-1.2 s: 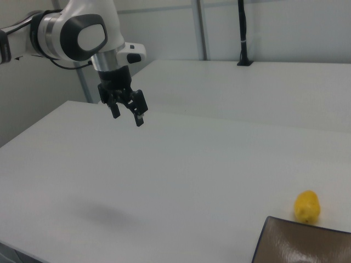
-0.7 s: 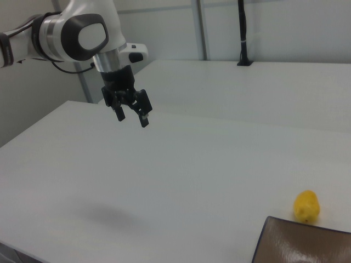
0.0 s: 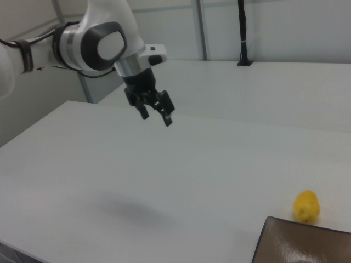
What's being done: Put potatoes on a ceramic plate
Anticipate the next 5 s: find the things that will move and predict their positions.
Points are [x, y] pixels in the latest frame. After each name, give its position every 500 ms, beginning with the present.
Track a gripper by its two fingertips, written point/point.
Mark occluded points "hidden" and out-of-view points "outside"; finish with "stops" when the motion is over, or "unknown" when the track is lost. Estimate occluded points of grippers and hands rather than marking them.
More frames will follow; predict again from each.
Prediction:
yellow potato: [307, 207] [307, 207] [307, 207] [307, 207] [307, 207] [310, 208] [316, 198] [319, 202] [314, 226] [309, 250] [305, 262]
gripper: [168, 124]/[147, 119] [223, 138]/[200, 134] [271, 153]/[243, 152] [307, 182]/[278, 182] [317, 202]/[288, 201] [324, 209]/[302, 209] [331, 195]/[308, 196] [331, 202]/[306, 201] [325, 212]/[294, 210] [326, 212]/[292, 210] [291, 195]/[258, 186]

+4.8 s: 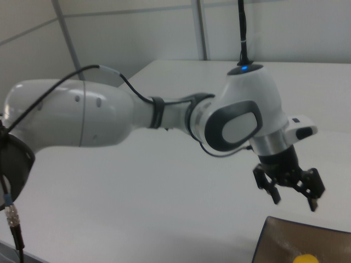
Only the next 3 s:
gripper: [314, 208]/[280, 202] [255, 178]/[224, 167] [197, 145]/[170, 134] [156, 127]/[132, 119] [140, 127]/[116, 122] stops

